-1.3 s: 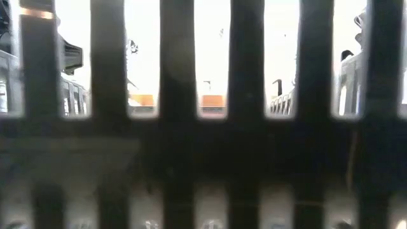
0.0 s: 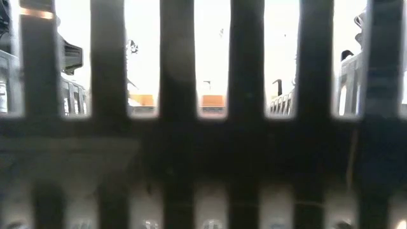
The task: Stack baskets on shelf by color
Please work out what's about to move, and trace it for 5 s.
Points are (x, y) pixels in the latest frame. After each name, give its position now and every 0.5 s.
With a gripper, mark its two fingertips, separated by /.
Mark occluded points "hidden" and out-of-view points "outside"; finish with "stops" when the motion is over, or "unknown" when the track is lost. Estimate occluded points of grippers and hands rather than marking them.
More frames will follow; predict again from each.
left gripper: (83, 50)/(83, 65) (82, 38)/(82, 54) (82, 26)/(82, 43) (82, 22)/(81, 38) (87, 46)/(79, 58) (92, 70)/(78, 77) (96, 91)/(77, 94) (97, 98)/(81, 100) (97, 100)/(84, 101) (101, 80)/(91, 82) (111, 33)/(103, 37)
right gripper: (343, 53)/(342, 61) (343, 57)/(344, 64) (343, 61)/(347, 67) (343, 65)/(350, 70) (343, 74)/(351, 78) (343, 83)/(352, 86) (343, 90)/(353, 92) stops

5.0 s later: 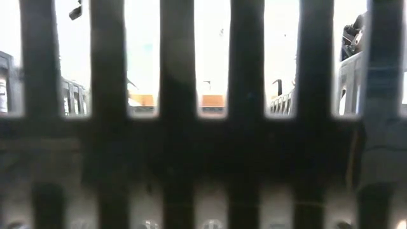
green basket: (145, 52) (149, 54) (153, 55) (156, 57) (154, 65) (149, 74) (146, 77) stops
left gripper: (111, 33)/(103, 37) (128, 36)/(121, 39) (145, 39)/(139, 42) (159, 43)/(153, 45) (158, 48)/(153, 50) (159, 47)/(152, 50) (162, 47)/(153, 50) (163, 66)/(153, 69) (165, 80)/(153, 83) (165, 76)/(154, 79) (165, 68)/(153, 71)
right gripper: (343, 90)/(353, 92) (334, 77)/(343, 80) (325, 63)/(333, 67) (317, 51)/(325, 56) (314, 41)/(321, 46) (309, 23)/(316, 28) (299, 8)/(309, 15) (287, 9)/(303, 20) (279, 9)/(299, 23) stops

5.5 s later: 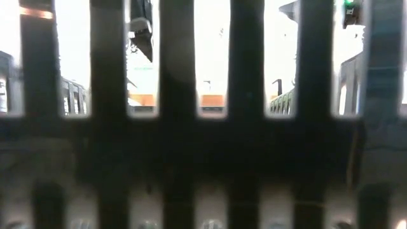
left gripper: (165, 60)/(152, 63) (165, 31)/(153, 33) (175, 101)/(158, 102) (178, 118)/(159, 120) (167, 43)/(153, 45) outside outside (150, 52)/(146, 53) (151, 45)/(148, 46) outside outside
right gripper: (279, 9)/(299, 23) (279, 2)/(298, 13) (279, 1)/(298, 11) (279, 0)/(298, 11) (280, 0)/(296, 9) (280, 0)/(296, 9) (280, 0)/(296, 9) (278, 3)/(291, 12) (273, 14)/(275, 20) (273, 12)/(279, 19) (273, 10)/(283, 18)

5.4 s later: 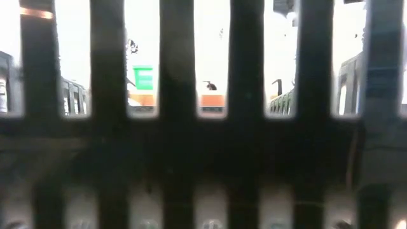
left gripper: outside outside outside outside outside outside outside outside (166, 44)/(153, 47) (150, 49)/(140, 52) (134, 60)/(129, 63)

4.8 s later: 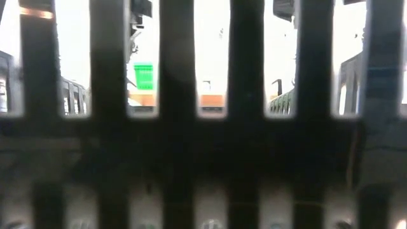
orange basket: hidden hidden hidden hidden (209, 90) hidden hidden hidden hidden (192, 79) (201, 65)
left gripper: (126, 57)/(121, 60) (143, 66)/(138, 68) (152, 82)/(135, 83) (147, 49)/(133, 66) (150, 60)/(135, 77) (152, 99)/(138, 101) (159, 81)/(152, 85) (162, 91)/(154, 95) (164, 83)/(156, 87) (166, 75)/(158, 78) (197, 54)/(189, 54)
right gripper: (273, 14)/(291, 22) (278, 14)/(284, 18) (276, 41)/(279, 51) (274, 52)/(276, 61) (275, 54)/(277, 63) (275, 55)/(276, 64) (272, 58)/(273, 68) (272, 45)/(272, 59) (272, 44)/(272, 58) (272, 44)/(272, 57) (272, 50)/(272, 62)

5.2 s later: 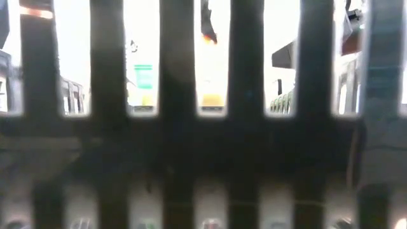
orange basket: (207, 56) (210, 76) stops
left gripper: (217, 43)/(210, 39) (201, 69)/(187, 68) (192, 57)/(177, 57) (191, 32)/(177, 32) (206, 40)/(195, 41) (222, 48)/(213, 49) (232, 47)/(223, 49) (232, 33)/(220, 38) (234, 9)/(224, 11) outside (202, 13)/(189, 13)
right gripper: (272, 55)/(272, 66) (272, 66)/(272, 76) (273, 66)/(273, 75) (276, 65)/(277, 72) (275, 69)/(281, 76) (274, 73)/(286, 80) (273, 79)/(288, 85) (273, 89)/(287, 92) (315, 32)/(324, 37) stops

